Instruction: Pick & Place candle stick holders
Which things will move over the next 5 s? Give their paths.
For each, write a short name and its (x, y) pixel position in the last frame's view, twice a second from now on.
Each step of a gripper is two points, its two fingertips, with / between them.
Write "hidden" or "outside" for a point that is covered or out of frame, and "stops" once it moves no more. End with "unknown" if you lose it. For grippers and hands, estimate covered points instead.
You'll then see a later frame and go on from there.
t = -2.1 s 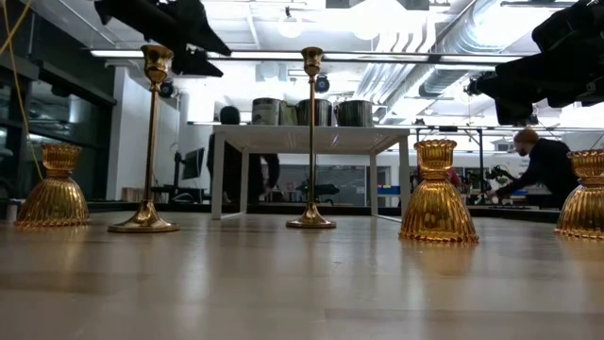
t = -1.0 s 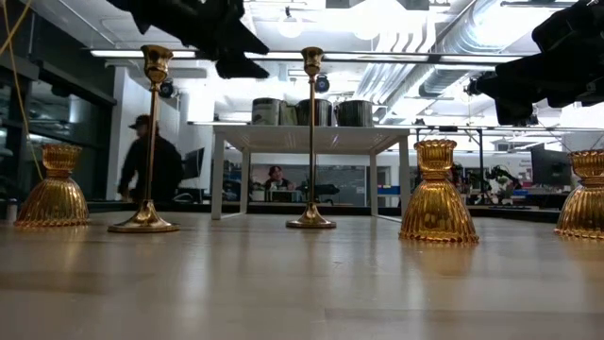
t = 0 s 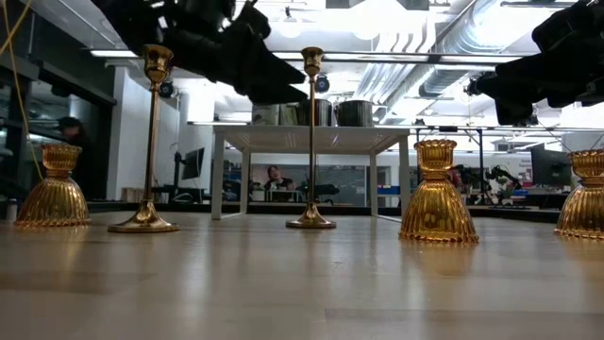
tall slender brass candlestick: (311, 138) (311, 138) (311, 138) (313, 131) (316, 122) (322, 88) (331, 39) (339, 39) (360, 59) (362, 69) (358, 76)
robot's left gripper: (308, 96)/(304, 77) (320, 93)/(316, 75) (325, 103)/(323, 92) (326, 96)/(324, 88) (325, 89)/(325, 89) (334, 44)/(333, 43) outside (347, 13)/(348, 13) (365, 29)/(366, 29) (365, 45)/(366, 45) (365, 51)/(366, 51)

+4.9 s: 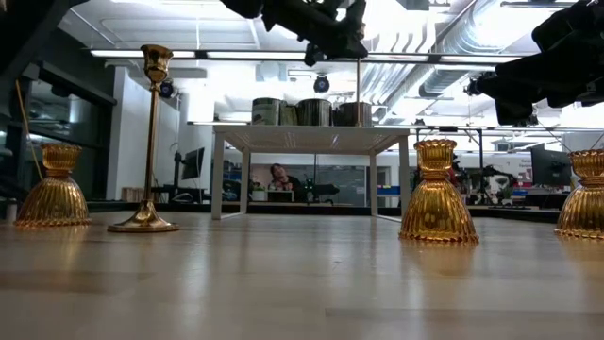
robot's left gripper: (365, 51)/(365, 51) (365, 49)/(367, 48) (366, 50)/(367, 49) (371, 52)/(373, 51) (368, 55)/(376, 49) (362, 65)/(370, 61) (352, 61)/(360, 57) (329, 60)/(336, 56) (290, 55)/(294, 50) (232, 53)/(231, 46) (170, 74)/(150, 51)

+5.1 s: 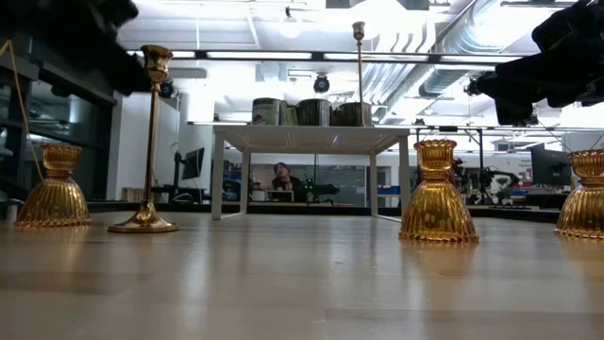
medium slender brass candlestick: (150, 139) (150, 139) (150, 139) (150, 139) (186, 105) (230, 62) (272, 33) (303, 57) (308, 74) (309, 80) (311, 83)
robot's left gripper: (163, 89)/(140, 67) (165, 122)/(136, 103) (184, 130)/(157, 111) (173, 123)/(162, 115) (187, 94)/(186, 93) (224, 35)/(224, 35) (285, 18)/(285, 18) (315, 50)/(316, 50) (315, 68)/(316, 67) (319, 79)/(319, 79) (317, 82)/(318, 82)

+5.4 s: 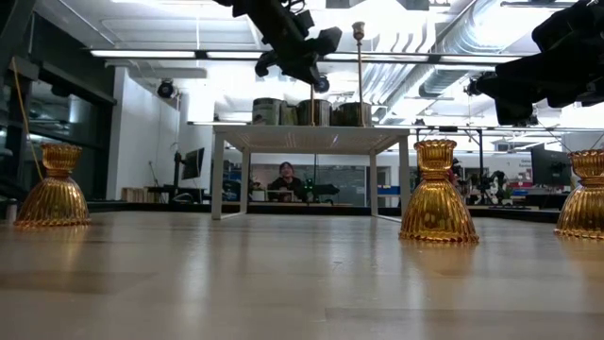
robot's left gripper: (318, 83)/(318, 83) (319, 82)/(320, 81) (322, 80)/(323, 79) (324, 75)/(334, 72) (321, 76)/(335, 73) (314, 74)/(327, 71) (278, 68)/(290, 65) (234, 71)/(239, 60) (197, 59)/(195, 42) (196, 51)/(191, 36) (201, 25)/(200, 9)

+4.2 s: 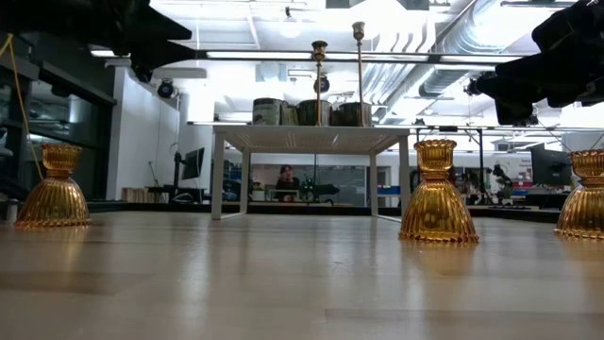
robot's left gripper: (196, 52)/(191, 34) (198, 46)/(194, 31) (201, 29)/(201, 11) stops
robot's right gripper: (492, 74)/(476, 86) (492, 74)/(476, 86) (492, 74)/(476, 86) (492, 73)/(476, 85) (501, 55)/(482, 74) (497, 15)/(480, 34) (495, 2)/(478, 23) outside outside outside outside

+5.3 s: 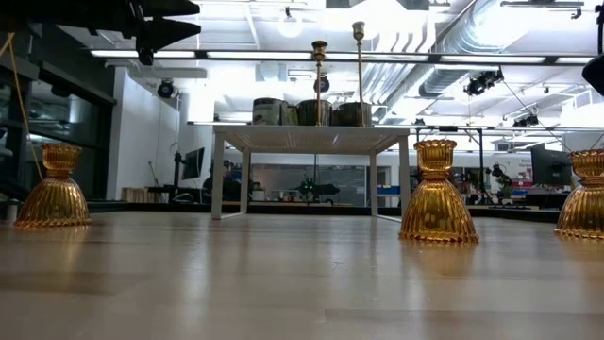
brass candlestick with black underside: hidden hidden hidden hidden hidden (559, 19) (490, 14) (422, 17) (401, 22) (391, 23) (380, 21)

